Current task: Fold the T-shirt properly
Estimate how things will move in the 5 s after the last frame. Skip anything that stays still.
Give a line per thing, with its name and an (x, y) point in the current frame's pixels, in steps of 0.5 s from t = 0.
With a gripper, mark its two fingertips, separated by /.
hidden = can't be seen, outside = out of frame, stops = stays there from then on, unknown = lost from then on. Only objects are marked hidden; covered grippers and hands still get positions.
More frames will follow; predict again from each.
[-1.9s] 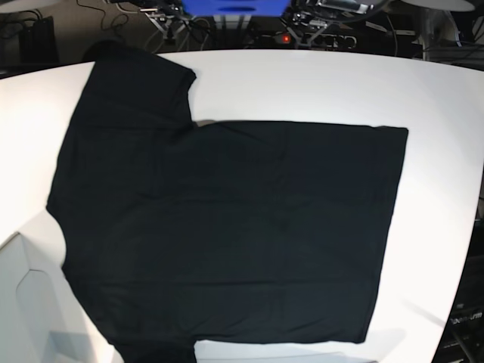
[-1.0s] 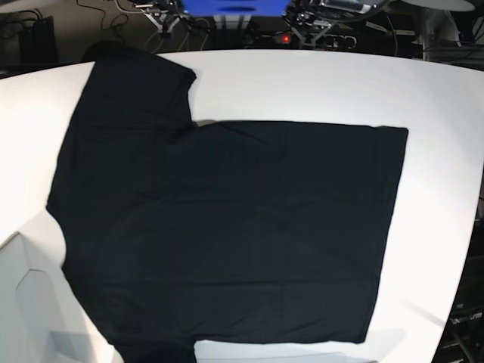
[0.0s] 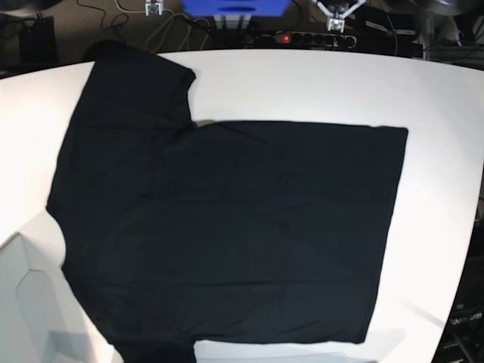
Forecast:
black T-shirt: (213, 219) (213, 219) (213, 219) (213, 219) (213, 219) (213, 219) (213, 219) (213, 218) (214, 217) (218, 233) (221, 248)
robot's left gripper: (328, 8)/(328, 8) (367, 22)/(367, 22) (426, 85)/(400, 86) (423, 116)/(401, 125) (409, 131)/(387, 140) (396, 133)/(395, 134) (396, 128)/(396, 128) (396, 123)/(396, 123) (393, 119)/(392, 119) (415, 132)/(414, 132) (429, 178)/(429, 178)
robot's right gripper: outside (144, 9)/(142, 9) (148, 49)/(125, 51) (145, 62)/(122, 65) (144, 63)/(121, 66) (122, 73)/(99, 75) (107, 86)/(78, 87) (109, 90)/(87, 91) (100, 93)/(98, 93) (76, 113)/(74, 113) (72, 175)/(70, 175)

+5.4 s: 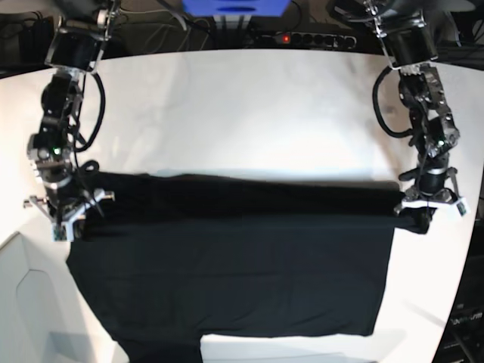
black T-shirt: (224, 261) (224, 263) (224, 264) (224, 264) (225, 265) (225, 265) (224, 264) (223, 256) (222, 240) (222, 233) (223, 213)
robot's left gripper: (423, 225)/(423, 226) (421, 222)/(420, 222) (419, 224)/(418, 224) (409, 233)/(398, 240) (420, 202)/(402, 215) (403, 200)/(384, 211) (400, 196)/(394, 200) (396, 194)/(395, 195) (410, 154)/(409, 154) (433, 192)/(432, 193) (417, 145)/(416, 146)
robot's right gripper: (80, 233)/(78, 233) (96, 258)/(94, 258) (98, 262)/(96, 262) (101, 262)/(82, 264) (100, 246)/(78, 250) (70, 226)/(48, 226) (71, 196)/(49, 196) (61, 191)/(58, 191) (48, 170)/(45, 171) (40, 225)/(37, 225) (46, 159)/(43, 160)

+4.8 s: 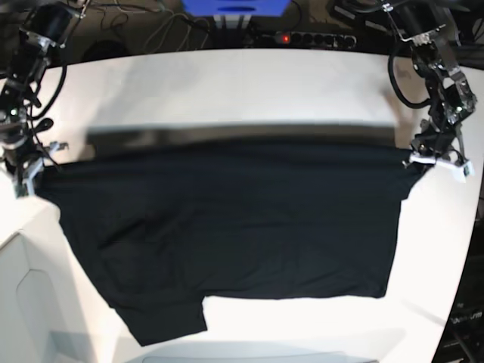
black T-shirt: (222, 228) (223, 193) (224, 168) (224, 162) (224, 162) (224, 162) (224, 162) (224, 162) (224, 162) (224, 160) (225, 158)
robot's left gripper: (425, 169)/(424, 170) (416, 125)/(415, 125) (418, 97)/(416, 98) (432, 90)/(421, 97) (453, 105)/(442, 113) (453, 184)/(443, 194) (432, 223)/(411, 243) (417, 229)/(392, 243) (401, 235)/(374, 246) (388, 238)/(387, 239) (398, 239)/(397, 239)
robot's right gripper: (38, 186)/(34, 187) (50, 123)/(47, 124) (52, 98)/(49, 99) (47, 100)/(40, 102) (50, 114)/(29, 121) (81, 226)/(59, 231) (102, 248)/(83, 249) (106, 242)/(87, 241) (108, 240)/(102, 240) (105, 241)/(103, 241) (87, 251)/(85, 251)

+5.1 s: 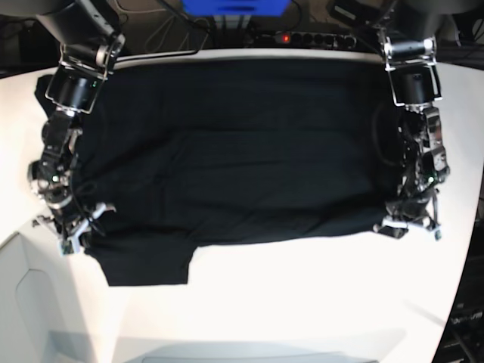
black T-shirt: (225, 157) (227, 135) (225, 127) stops
robot's left gripper: (398, 234)/(397, 235) (414, 182)/(413, 183) (411, 159)/(407, 162) (419, 153)/(400, 167) (416, 168)/(403, 178) (402, 168)/(399, 169) (406, 175)/(405, 176) stops
robot's right gripper: (90, 245)/(88, 245) (81, 195)/(78, 196) (77, 176)/(73, 177) (93, 169)/(73, 177) (93, 173)/(72, 180) (93, 179)/(72, 187) (94, 209)/(70, 217) (94, 198)/(72, 206) (103, 189)/(83, 198) (95, 196)/(94, 197) (93, 208)/(88, 211)

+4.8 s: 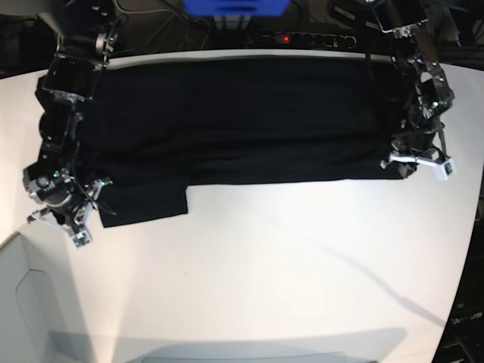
black T-shirt: (225, 127) (224, 128) (224, 129) (223, 129) (225, 130) (223, 123) (224, 120) (225, 117) (225, 115) stops
robot's left gripper: (407, 174)/(405, 175) (407, 174)/(406, 175) (407, 174)/(406, 175) (407, 174)/(406, 175) (424, 192)/(423, 193) (420, 168)/(419, 169) (416, 152)/(415, 153) (413, 142)/(412, 143) (421, 143)/(419, 144) (412, 129)/(411, 130) (409, 117)/(408, 118)
robot's right gripper: (83, 217)/(82, 217) (115, 199)/(92, 210) (122, 201)/(99, 208) (107, 204)/(105, 205) (83, 206)/(82, 207) (94, 158)/(92, 159) (96, 129)/(94, 130) (85, 107)/(83, 107) (92, 90)/(90, 90) (92, 96)/(90, 97) (90, 90)/(69, 100)

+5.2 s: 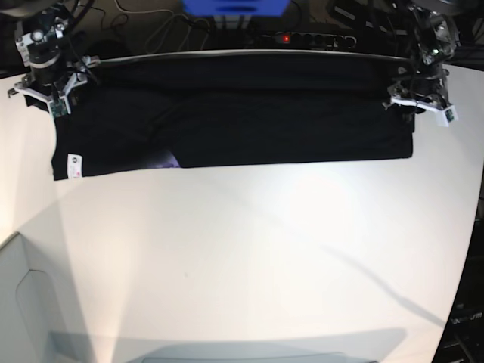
black T-shirt: (227, 113) (227, 113) (227, 113) (228, 113) (227, 116) (214, 124) (199, 131) (190, 132) (181, 133) (174, 134) (172, 134)
robot's left gripper: (416, 114)/(403, 121) (421, 114)/(399, 124) (417, 97)/(398, 109) (413, 100)/(405, 105) (408, 103)/(406, 104) (405, 121)/(403, 122) (306, 127)/(303, 127) (233, 135)/(230, 134) (202, 130)/(199, 128) (187, 147)/(184, 145) (183, 147)/(180, 145)
robot's right gripper: (75, 102)/(53, 110) (104, 107)/(82, 114) (107, 104)/(86, 111) (107, 104)/(86, 111) (107, 108)/(86, 115) (108, 118)/(87, 125) (108, 122)/(87, 128) (108, 125)/(87, 131) stops

